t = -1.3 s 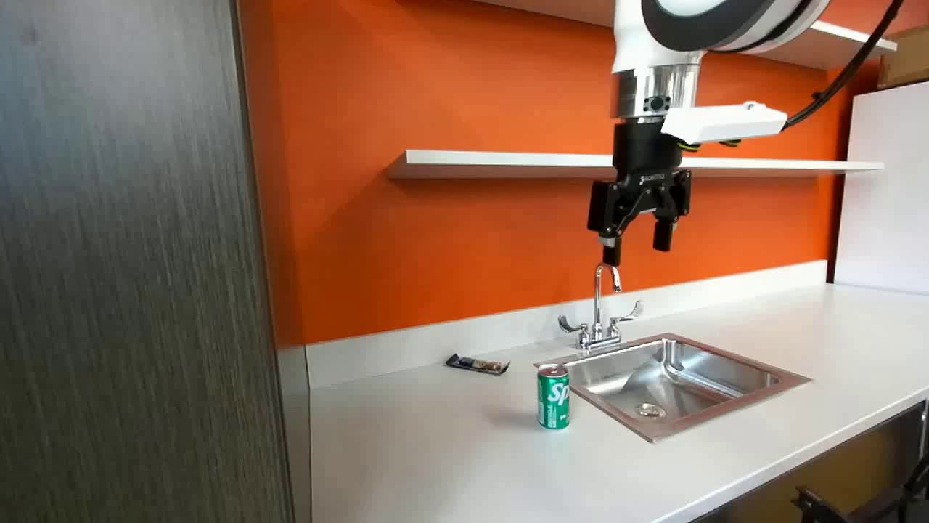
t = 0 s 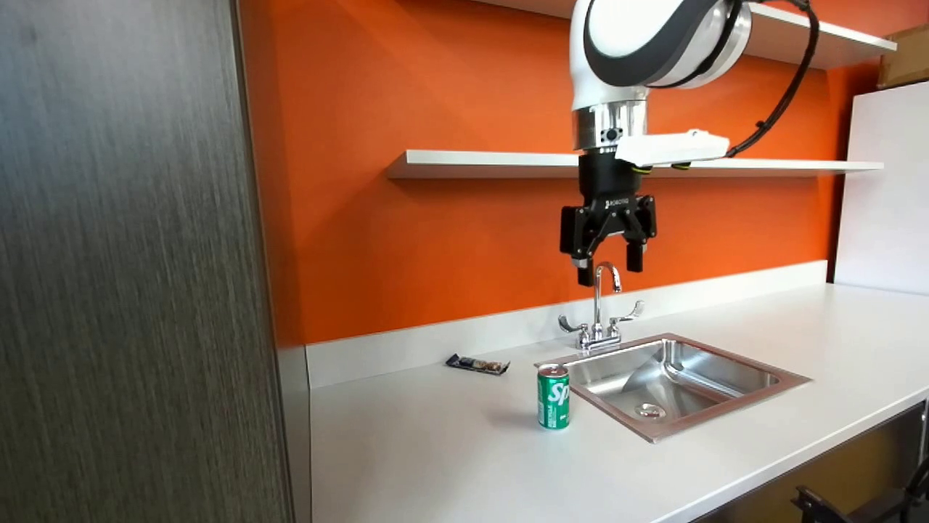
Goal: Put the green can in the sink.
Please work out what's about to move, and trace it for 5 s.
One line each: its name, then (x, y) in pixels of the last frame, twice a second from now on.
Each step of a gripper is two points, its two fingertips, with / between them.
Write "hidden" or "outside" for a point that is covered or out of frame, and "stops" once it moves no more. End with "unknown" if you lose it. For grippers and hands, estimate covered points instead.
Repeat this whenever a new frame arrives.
gripper: (631, 270)/(590, 284) (596, 292)/(555, 303) (576, 321)/(535, 331) (572, 347)/(532, 356) (573, 360)/(533, 368) (572, 368)/(531, 376) (575, 367)/(534, 375) (574, 372)/(533, 380) (574, 375)/(533, 384) stops

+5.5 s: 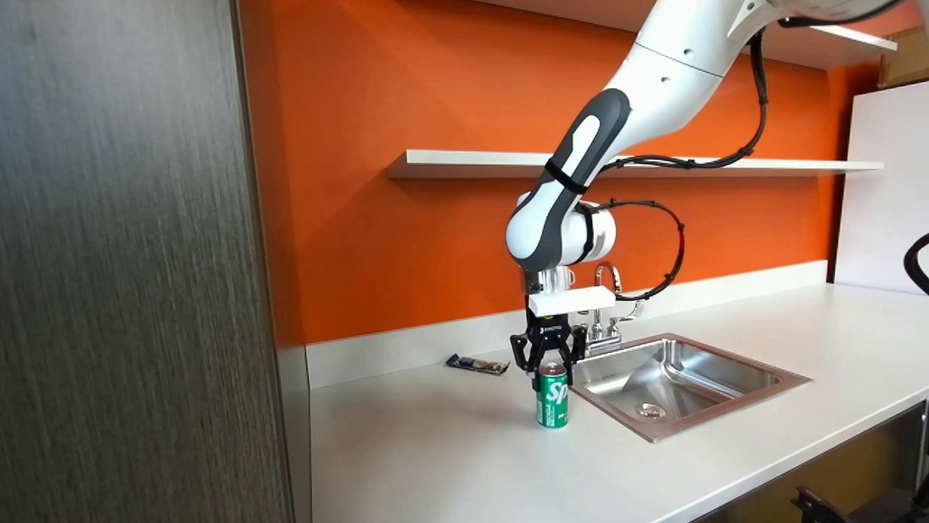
green Sprite can: (552, 395) (550, 379) (563, 367) (599, 364) (627, 366) (632, 370) (637, 375) (634, 387) (631, 398) stops
gripper: (567, 384)/(539, 390) (563, 373)/(535, 379) (573, 354)/(545, 358) (617, 356)/(588, 358) (647, 358)/(617, 356) (653, 358)/(623, 354) (656, 370)/(625, 366) (650, 383)/(621, 379) (646, 393)/(618, 389) (643, 401)/(615, 398) (642, 402)/(614, 400)

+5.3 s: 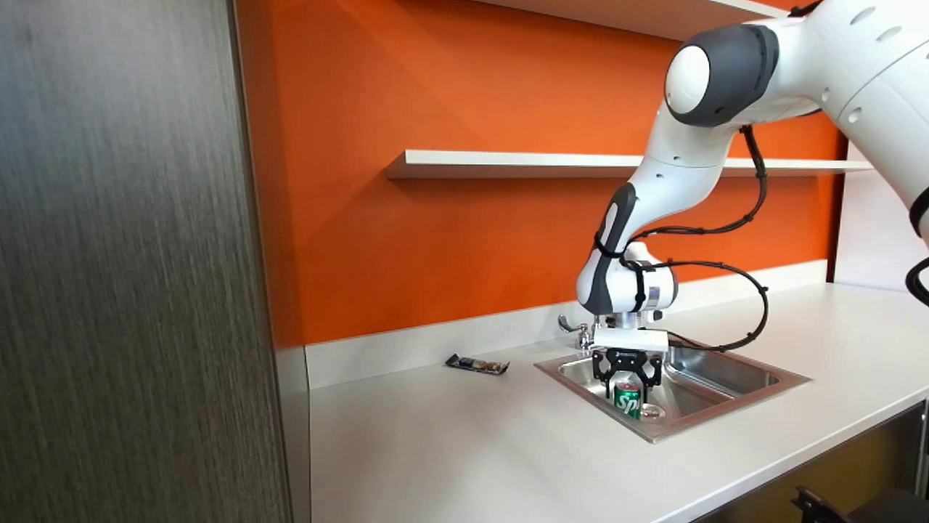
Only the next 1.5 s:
gripper: (644, 401)/(611, 398) (644, 397)/(603, 393) (649, 387)/(608, 384) (654, 373)/(612, 372)

